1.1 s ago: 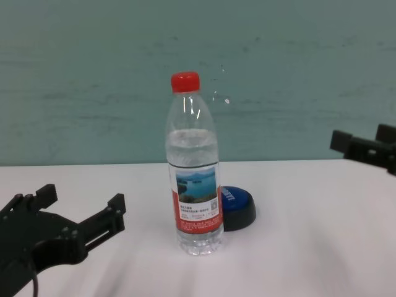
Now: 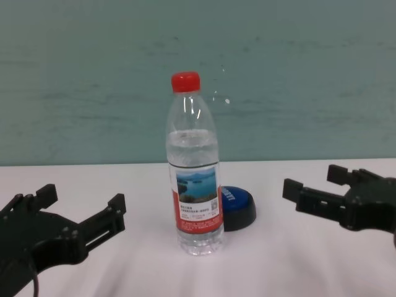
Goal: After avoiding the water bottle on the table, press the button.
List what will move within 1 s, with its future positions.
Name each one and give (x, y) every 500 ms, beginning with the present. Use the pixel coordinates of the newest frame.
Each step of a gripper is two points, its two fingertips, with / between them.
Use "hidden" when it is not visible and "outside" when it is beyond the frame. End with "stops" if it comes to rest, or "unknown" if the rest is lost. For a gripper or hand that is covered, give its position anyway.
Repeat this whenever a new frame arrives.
robot's right gripper: (284, 173)/(326, 163) (278, 185)/(319, 174) (277, 187)/(318, 175)

